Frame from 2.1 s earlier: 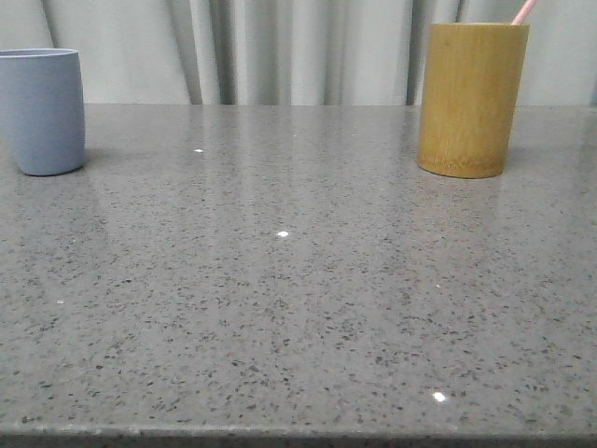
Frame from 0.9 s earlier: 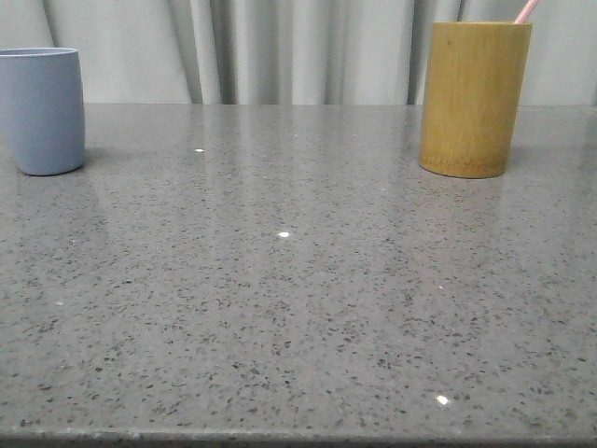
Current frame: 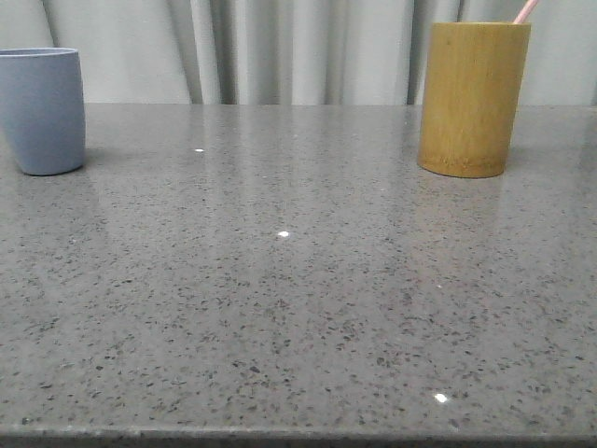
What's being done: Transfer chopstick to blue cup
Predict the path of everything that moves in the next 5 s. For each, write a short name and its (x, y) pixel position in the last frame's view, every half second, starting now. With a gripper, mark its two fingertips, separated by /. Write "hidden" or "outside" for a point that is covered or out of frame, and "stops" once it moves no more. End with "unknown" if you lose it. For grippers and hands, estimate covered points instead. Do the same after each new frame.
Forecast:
blue cup: (42, 111) (42, 111) (42, 111) (42, 111) (42, 111) (52, 90) (162, 73) (248, 90) (272, 115) stops
left gripper: outside outside outside outside (34, 71)/(0, 77) (25, 48)/(9, 52) (134, 28)/(118, 31) (225, 45)/(209, 48) (245, 64)/(229, 67) (204, 27)/(194, 26) (180, 5)/(173, 2)

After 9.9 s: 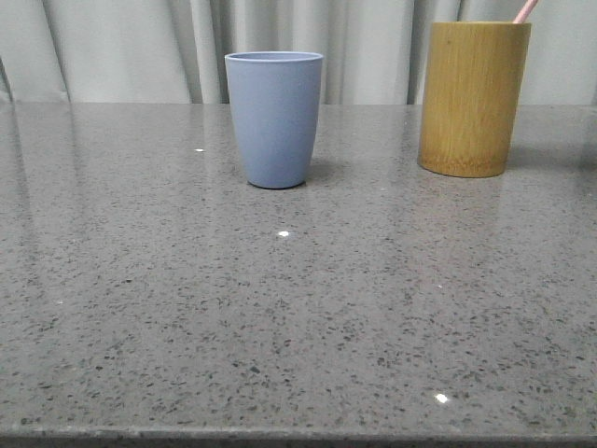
pink chopstick: (504, 49) (508, 38) (480, 9) hidden (289, 31) (296, 57) (289, 62) stops

